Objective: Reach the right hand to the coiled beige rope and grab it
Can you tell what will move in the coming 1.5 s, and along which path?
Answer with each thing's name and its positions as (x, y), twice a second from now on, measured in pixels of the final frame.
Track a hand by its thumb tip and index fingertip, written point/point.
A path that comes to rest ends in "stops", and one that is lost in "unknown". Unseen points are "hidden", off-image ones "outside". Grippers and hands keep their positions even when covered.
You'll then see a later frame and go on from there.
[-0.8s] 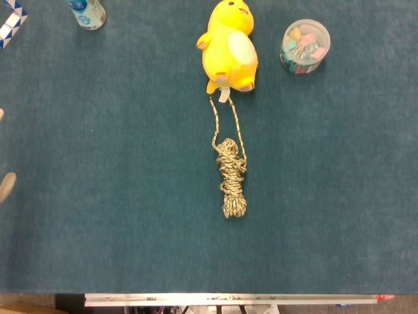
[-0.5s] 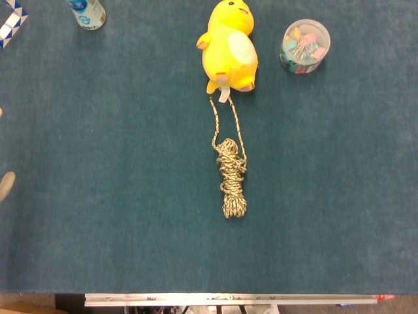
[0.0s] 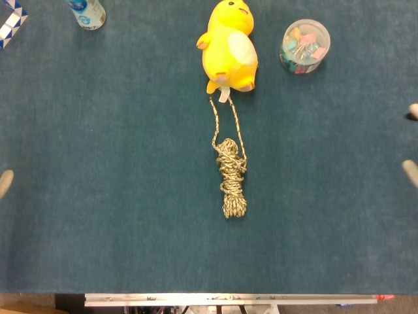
left robot hand: (9, 173)/(0, 110) (3, 173)/(0, 110) stops
right robot hand: (406, 163)/(412, 108) (327, 176)/(313, 130) (287, 191)/(253, 162) (275, 205)/(236, 183)

